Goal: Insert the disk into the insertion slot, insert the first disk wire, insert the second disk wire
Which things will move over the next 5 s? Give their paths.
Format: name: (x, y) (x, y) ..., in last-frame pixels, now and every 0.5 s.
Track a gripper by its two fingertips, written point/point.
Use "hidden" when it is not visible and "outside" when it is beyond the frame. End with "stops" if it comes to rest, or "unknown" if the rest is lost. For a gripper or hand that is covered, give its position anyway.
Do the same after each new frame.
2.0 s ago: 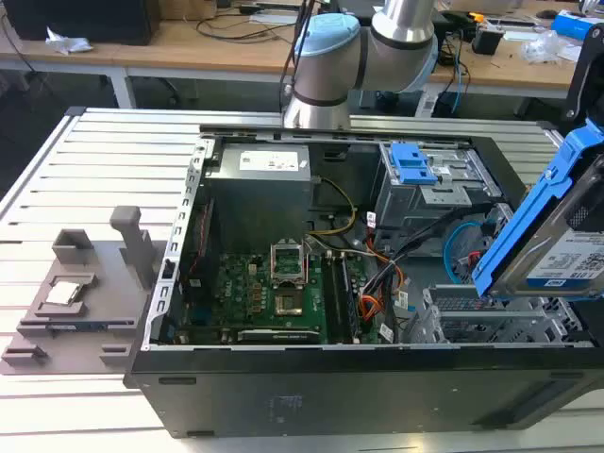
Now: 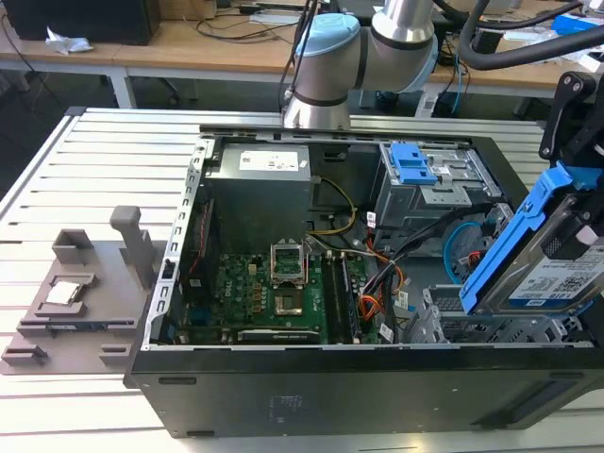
hard disk in blue caddy: (571, 245) (568, 250) (565, 254) (561, 256) (554, 252) (544, 247) (534, 244) (530, 246) (526, 247) (523, 251) (520, 257)
gripper: (540, 222)/(557, 250) (537, 227)/(554, 254) (534, 230)/(551, 257) (531, 233)/(548, 260) (523, 228)/(538, 254) (513, 221)/(528, 247) (506, 219)/(520, 244) (501, 221)/(515, 245) (497, 227)/(510, 251) (493, 233)/(506, 257) (490, 238)/(502, 262)

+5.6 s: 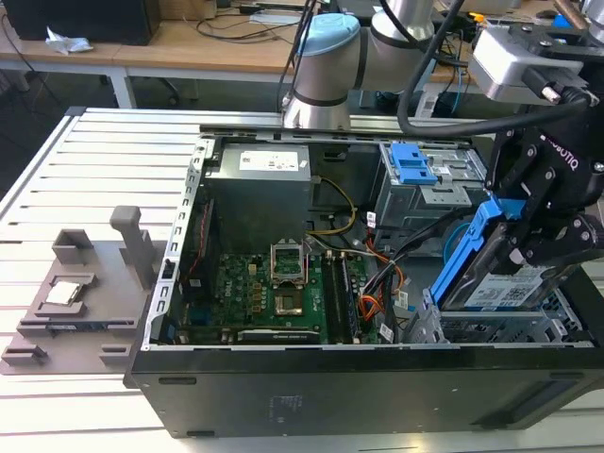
hard disk in blue caddy: (517, 263) (515, 267) (512, 271) (510, 275) (505, 282) (495, 295) (486, 308) (477, 320) (469, 330) stops
gripper: (487, 242)/(499, 266) (484, 247)/(496, 271) (482, 251)/(493, 275) (480, 253)/(491, 277) (478, 257)/(488, 281) (477, 258)/(488, 282) (477, 258)/(488, 282) (476, 255)/(489, 285) (477, 259)/(487, 282) (482, 270)/(482, 271) (481, 270)/(482, 271)

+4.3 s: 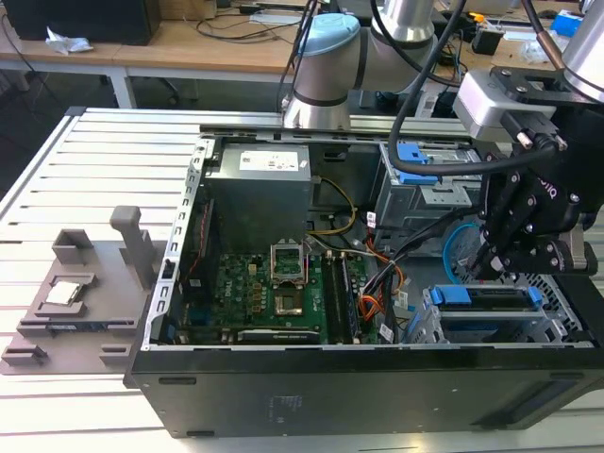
gripper: (480, 267)/(483, 274) (481, 270)/(482, 271) (482, 270)/(482, 271) (487, 270)/(487, 271) (491, 271)/(491, 272) (493, 273)/(493, 273) (494, 275)/(494, 275) (494, 278)/(494, 278) (492, 281)/(492, 282) (489, 286)/(490, 286) (491, 288)/(491, 289)

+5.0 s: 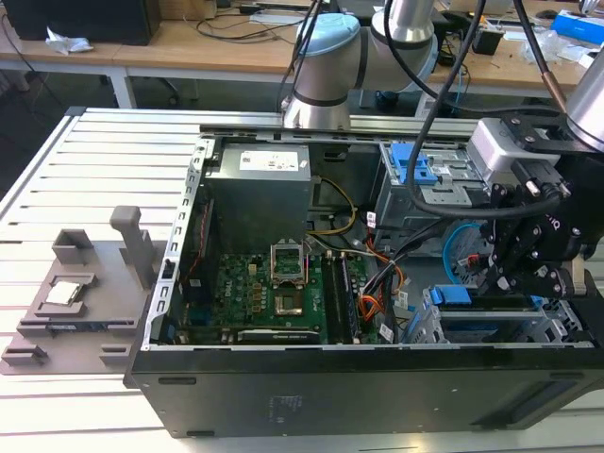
gripper: (491, 288)/(491, 289) (492, 288)/(492, 289) (492, 288)/(492, 289) (492, 288)/(493, 288) (495, 284)/(495, 285) (502, 274)/(503, 274) (503, 272)/(504, 273) (504, 267)/(507, 274) (506, 263)/(509, 270) (502, 255)/(514, 278) (497, 249)/(512, 277)

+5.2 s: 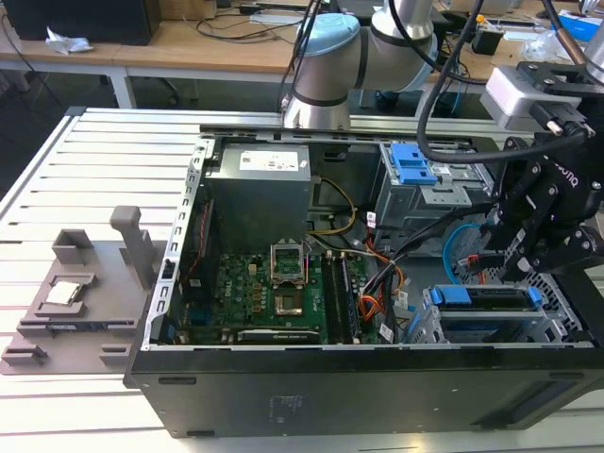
multicolored disk power wire with black connector: (482, 261) (482, 261) (482, 262) (483, 264) (485, 266) (486, 267) (488, 272) (492, 278) (497, 278) (500, 279) (502, 280)
gripper: (494, 246)/(508, 274) (491, 248)/(505, 276) (487, 249)/(501, 276) (487, 250)/(500, 277) (492, 261)/(495, 267) (492, 262)/(495, 267) (494, 266)/(497, 271) (500, 278)/(503, 283) (509, 279)/(511, 284) (514, 279)/(517, 285) (515, 281)/(518, 286)

